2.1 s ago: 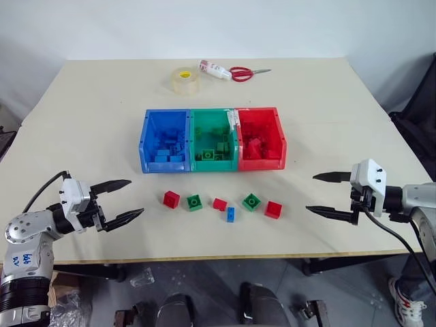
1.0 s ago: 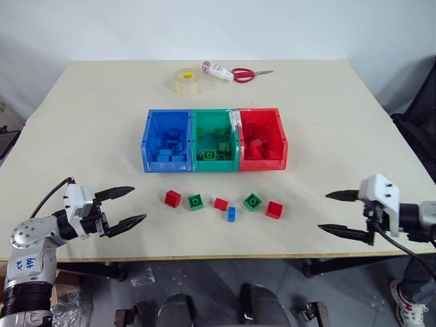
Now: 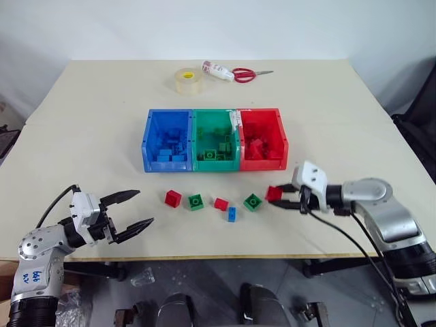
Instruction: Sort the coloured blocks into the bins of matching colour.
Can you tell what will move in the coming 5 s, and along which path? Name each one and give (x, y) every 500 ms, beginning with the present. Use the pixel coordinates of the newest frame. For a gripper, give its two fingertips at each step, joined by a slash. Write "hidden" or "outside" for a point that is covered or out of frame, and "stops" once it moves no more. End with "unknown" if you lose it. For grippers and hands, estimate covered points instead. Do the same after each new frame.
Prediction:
red square block: (274, 194) (264, 151) (255, 129) (255, 129) (255, 129) (255, 129) (255, 129) hidden (255, 129) stops
green square block: (251, 202) (251, 202) (251, 202) (251, 202) (251, 202) (247, 187) (231, 144) (215, 146) stops
left gripper: (140, 191)/(154, 219) (144, 189)/(156, 218) (147, 190)/(158, 219) (151, 190)/(160, 221) (155, 192)/(164, 223) (155, 194)/(165, 224) (155, 191)/(166, 221) (156, 190)/(167, 221) (156, 190)/(165, 220) (154, 191)/(162, 222) (156, 192)/(165, 224)
right gripper: (274, 187)/(268, 202) (271, 143)/(261, 162) (276, 134)/(264, 160) (297, 188)/(292, 217) (261, 186)/(257, 213) (243, 179)/(240, 197) (232, 130)/(225, 152) (227, 125)/(217, 154) (269, 170)/(262, 202) (293, 191)/(289, 221) (238, 196)/(235, 223)

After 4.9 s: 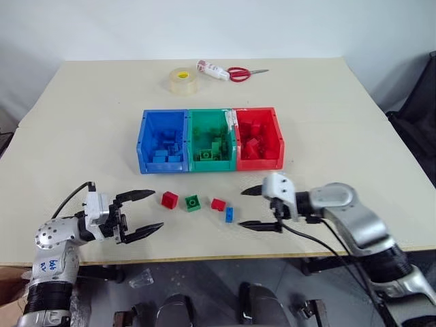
small blue block: (229, 215) (228, 213) (211, 170) (163, 139) (161, 142) stops
small red block: (218, 204) (218, 204) (215, 204) (215, 204) (215, 204) (215, 204) (215, 204) (215, 204) (242, 149) (245, 139) (245, 139)
left gripper: (155, 191)/(164, 223) (157, 196)/(166, 228) (158, 191)/(168, 223) (161, 187)/(172, 217) (158, 193)/(168, 223) (155, 197)/(166, 227) (154, 196)/(165, 227) (153, 196)/(165, 227) (156, 189)/(168, 219) (160, 186)/(171, 217) (151, 196)/(163, 226)
right gripper: (240, 193)/(238, 223) (228, 205)/(225, 221) (213, 162)/(205, 177) (168, 104)/(155, 127) (226, 155)/(220, 184) (263, 190)/(263, 220) (238, 195)/(237, 214) (213, 199)/(211, 208) (245, 144)/(238, 155) (262, 131)/(249, 159) (277, 183)/(275, 213)

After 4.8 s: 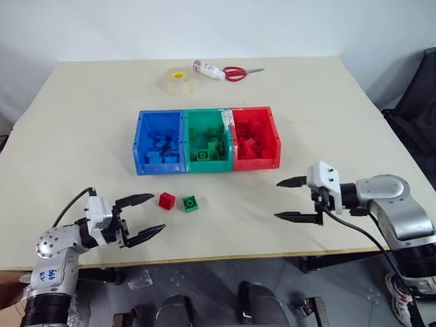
red square block: (255, 129) (257, 128) (258, 127) (258, 127) (262, 127) stops
green square block: (191, 203) (191, 203) (191, 203) (191, 203) (203, 180) (206, 146) (210, 136) stops
red square block: (168, 200) (168, 200) (168, 200) hidden (178, 197) (178, 197) (178, 197) (178, 197) (178, 197) (177, 194) (206, 162)
left gripper: (155, 195)/(166, 225) (146, 198)/(159, 228) (182, 189)/(195, 217) (193, 191)/(200, 213) (204, 171)/(212, 187) (208, 123)/(224, 146) (173, 141)/(187, 167) (140, 177)/(153, 205) (143, 193)/(155, 219) (177, 183)/(187, 203) (208, 154)/(216, 168)
right gripper: (276, 185)/(274, 215) (279, 181)/(277, 211) (272, 182)/(269, 213) (271, 185)/(266, 215) (272, 183)/(266, 212) (273, 172)/(264, 201) (273, 166)/(266, 198) (273, 172)/(271, 205) (271, 176)/(273, 210) (271, 176)/(271, 209) (273, 173)/(270, 206)

